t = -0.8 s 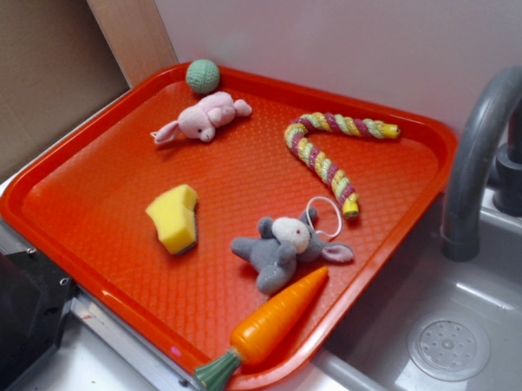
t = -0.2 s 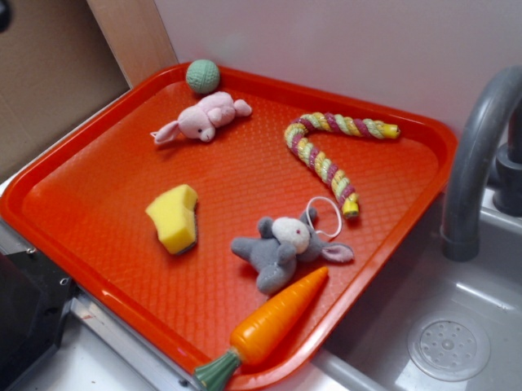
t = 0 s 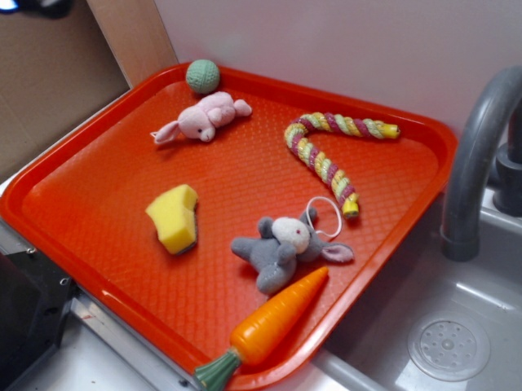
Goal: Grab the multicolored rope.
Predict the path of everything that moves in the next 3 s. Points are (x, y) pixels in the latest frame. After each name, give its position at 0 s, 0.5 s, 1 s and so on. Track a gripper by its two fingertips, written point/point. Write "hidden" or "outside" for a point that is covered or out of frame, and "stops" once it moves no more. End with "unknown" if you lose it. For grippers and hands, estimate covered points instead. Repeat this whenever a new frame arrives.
multicolored rope: (331, 147) (331, 147) (331, 147) (331, 147) (338, 147) (346, 147) (337, 163)
black robot gripper: outside outside (236, 63)/(302, 63) (259, 118)/(321, 114) (283, 145)/(334, 141) (297, 141)/(331, 141) (285, 154)/(312, 160)

